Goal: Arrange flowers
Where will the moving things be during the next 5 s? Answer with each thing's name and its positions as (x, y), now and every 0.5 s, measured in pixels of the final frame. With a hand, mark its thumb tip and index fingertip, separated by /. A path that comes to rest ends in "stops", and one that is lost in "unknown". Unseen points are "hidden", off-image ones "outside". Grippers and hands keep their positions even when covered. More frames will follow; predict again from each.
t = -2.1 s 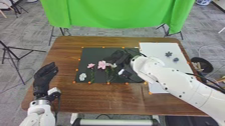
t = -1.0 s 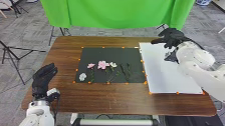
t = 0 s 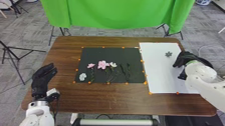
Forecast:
right robot hand: (178, 67)/(173, 66) (178, 65)/(173, 64) (148, 58)/(143, 56) (126, 60)/(122, 59) (126, 63)/(122, 62) (126, 65)/(122, 64) (127, 65)/(123, 64) (128, 64)/(123, 63) (139, 58)/(135, 51) (166, 57)/(157, 57) (171, 61)/(164, 60)

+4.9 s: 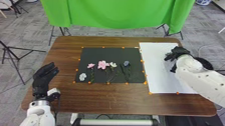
blue star-shaped flower: (169, 54) (167, 55) (164, 56) (161, 56) (159, 56) hidden hidden hidden hidden (134, 70) (134, 70)
left robot hand: (59, 71)/(53, 63) (58, 71)/(54, 63) (58, 71)/(54, 63) (58, 71)/(55, 63) (58, 71)/(55, 63) (58, 71)/(55, 63) (58, 71)/(55, 63) (59, 71)/(56, 62) (60, 71)/(57, 62) (63, 69)/(59, 58) (69, 63)/(65, 50)
right robot hand: (171, 61)/(165, 59) (169, 62)/(164, 60) (166, 61)/(161, 59) (162, 60)/(158, 58) (156, 61)/(152, 60) (145, 67)/(141, 66) (135, 73)/(131, 71) (138, 64)/(136, 59) (141, 55)/(142, 46) (150, 50)/(153, 40) (170, 54)/(170, 42)

